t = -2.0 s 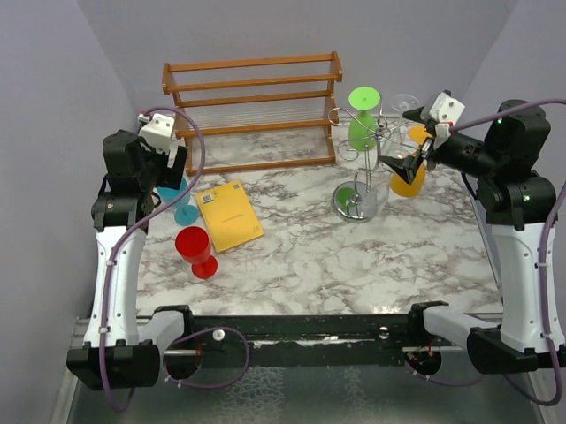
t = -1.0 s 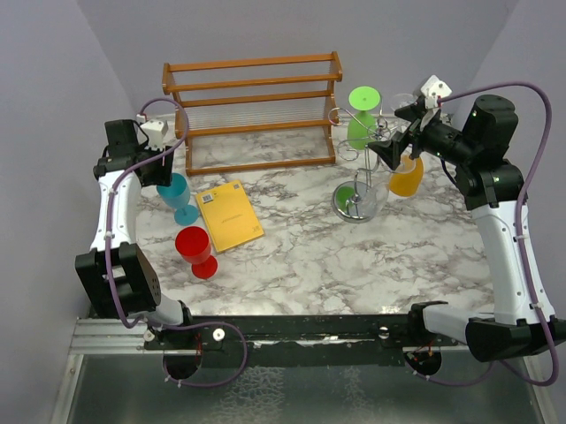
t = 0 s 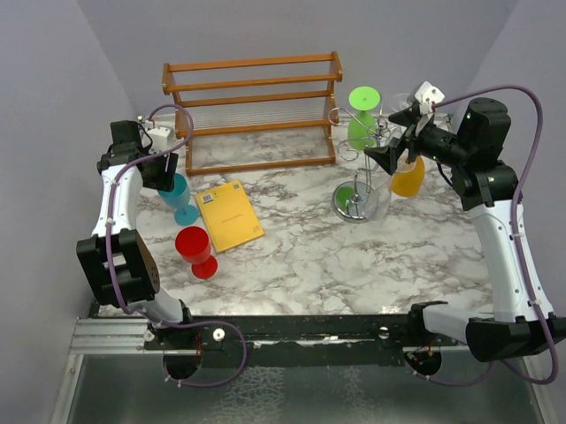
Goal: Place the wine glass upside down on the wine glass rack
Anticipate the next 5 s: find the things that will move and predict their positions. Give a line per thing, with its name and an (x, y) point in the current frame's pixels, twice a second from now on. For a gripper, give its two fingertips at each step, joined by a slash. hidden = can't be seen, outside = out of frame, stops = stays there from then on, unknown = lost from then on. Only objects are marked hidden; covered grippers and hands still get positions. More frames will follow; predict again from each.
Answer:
blue wine glass: (178, 197) (178, 197) (177, 195) (174, 187) (178, 161) (239, 138) (274, 111) (286, 98) (288, 95) (292, 96) (298, 97)
robot's left gripper: (154, 182)/(173, 186) (148, 177)/(175, 183) (158, 182)/(168, 184) (161, 175)/(162, 176) (160, 150)/(161, 150) (221, 124)/(222, 124) (254, 95)/(254, 95) (259, 84)/(259, 84) (259, 82)/(260, 82) (263, 83)/(264, 83) (263, 92)/(269, 95)
robot's right gripper: (365, 149)/(389, 117) (365, 149)/(388, 117) (366, 149)/(389, 117) (367, 149)/(391, 116) (380, 134)/(406, 109) (374, 127)/(401, 101) (335, 132)/(354, 112) (332, 116)/(344, 105) (328, 109)/(333, 105) (329, 105)/(331, 104) (337, 98)/(338, 97)

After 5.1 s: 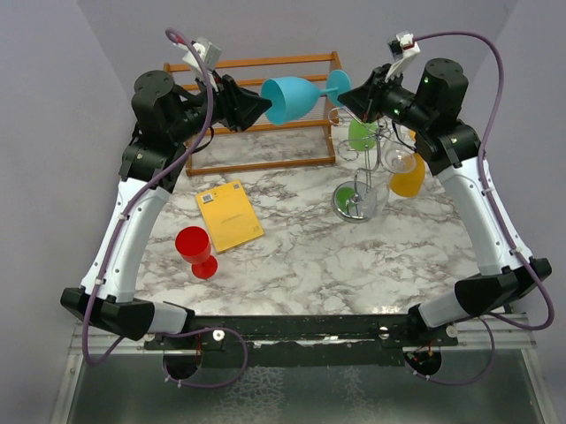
blue wine glass: (300, 97) (319, 121) (337, 165) (350, 189) (354, 184) (352, 176) (347, 172) (339, 173) (335, 176) (339, 180) (345, 185)
robot's left gripper: (259, 94)/(270, 100) (225, 98)/(257, 114) (219, 103)/(253, 120) (219, 103)/(253, 120) (220, 103)/(253, 120) (220, 103)/(252, 120) (221, 103)/(253, 121) (220, 103)/(253, 121) (221, 105)/(253, 123) (222, 111)/(253, 130) (222, 110)/(253, 130)
robot's right gripper: (340, 96)/(341, 95) (360, 100)/(361, 98) (372, 135)/(373, 133) (377, 147)/(378, 145) (377, 144)/(378, 142) (375, 137)/(376, 135) (369, 133)/(369, 131) (359, 136)/(359, 134) (353, 137)/(354, 135) (361, 142)/(361, 140) (365, 149)/(366, 147)

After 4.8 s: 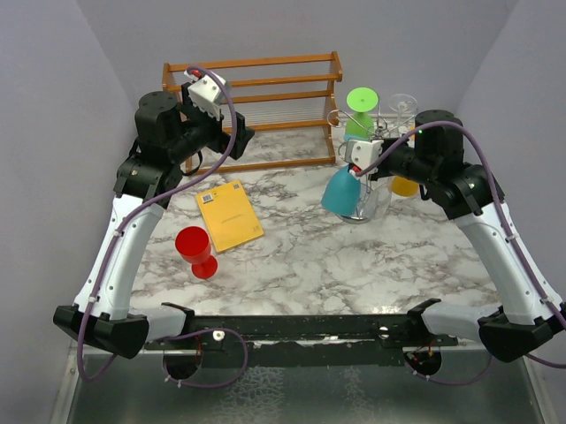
red wine glass: (196, 251) (196, 251) (196, 251) (196, 251) (196, 251) (196, 251) (196, 251) (196, 251) (197, 252) (203, 251) (234, 215)
robot's left gripper: (223, 111)/(254, 130) (223, 111)/(254, 131) (224, 111)/(254, 131) (223, 110)/(254, 131) (227, 136)/(253, 161) (206, 181)/(226, 210) (187, 213)/(201, 240) (188, 224)/(194, 241) (188, 233)/(190, 240) (195, 237)/(195, 238) (217, 212)/(218, 213)
robot's right gripper: (365, 146)/(366, 144) (364, 151)/(365, 147) (363, 158)/(363, 153) (363, 166)/(365, 154) (362, 179)/(367, 151) (360, 193)/(367, 158) (356, 193)/(363, 158) (354, 192)/(361, 158) (354, 192)/(361, 158) (354, 192)/(360, 158) (356, 174)/(367, 140)

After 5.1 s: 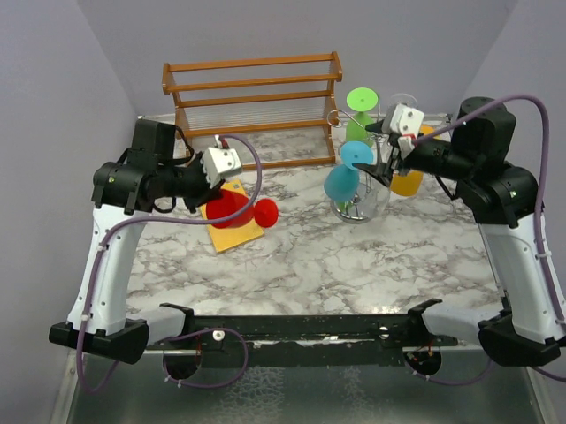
red wine glass: (239, 210) (279, 100) (286, 80) (287, 85) (287, 88) (288, 91) (296, 94) (305, 113) (312, 147) (330, 142) (332, 140)
robot's left gripper: (223, 194)/(224, 195) (246, 101)/(247, 102) (255, 77)/(255, 78) (257, 82)/(258, 82) (258, 85)/(259, 86) (258, 89)/(259, 90) (247, 94)/(261, 103) (220, 97)/(250, 114) (219, 96)/(249, 114) (219, 98)/(249, 116) (221, 102)/(250, 120)
robot's right gripper: (353, 161)/(365, 128) (331, 110)/(347, 88) (326, 99)/(342, 86) (333, 80)/(345, 71) (332, 76)/(340, 71) (333, 75)/(334, 74) (341, 71)/(343, 70) (335, 94)/(336, 92) (345, 116)/(346, 115) (362, 113)/(363, 111) (360, 110)/(361, 108)

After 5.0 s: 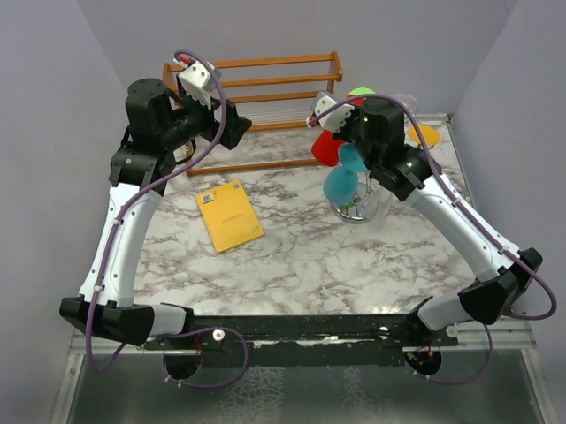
red wine glass: (332, 140) (331, 140) (327, 139) (321, 140) (315, 143) (316, 142) (317, 142) (318, 142) (318, 144) (319, 146) (323, 148)
robot's right gripper: (360, 110)/(361, 108) (355, 111)/(356, 109) (351, 109)/(352, 107) (342, 110)/(343, 108) (335, 114)/(336, 112) (335, 116)/(336, 114) (335, 115)/(336, 114) (342, 109)/(343, 107) (340, 116)/(341, 114) (340, 117)/(341, 115) (340, 121)/(342, 118)

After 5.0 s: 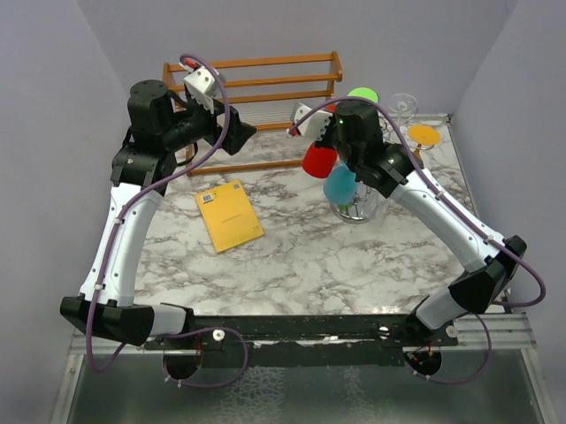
red wine glass: (323, 148) (330, 150) (329, 150) (329, 150) (332, 150) (328, 141) stops
robot's left gripper: (229, 107)/(255, 128) (229, 107)/(255, 128) (229, 108)/(255, 129) (229, 108)/(255, 129) (229, 108)/(255, 129) (229, 108)/(255, 129) (229, 108)/(255, 129) (227, 108)/(253, 130) (213, 106)/(245, 125) (167, 103)/(208, 108) (154, 104)/(197, 108)
robot's right gripper: (340, 120)/(342, 118) (341, 124)/(343, 118) (343, 124)/(346, 116) (343, 125)/(347, 116) (344, 124)/(348, 115) (347, 123)/(351, 113) (348, 123)/(353, 112) (370, 98)/(381, 88) (433, 113)/(477, 102) (439, 107)/(486, 105) (459, 107)/(511, 106)

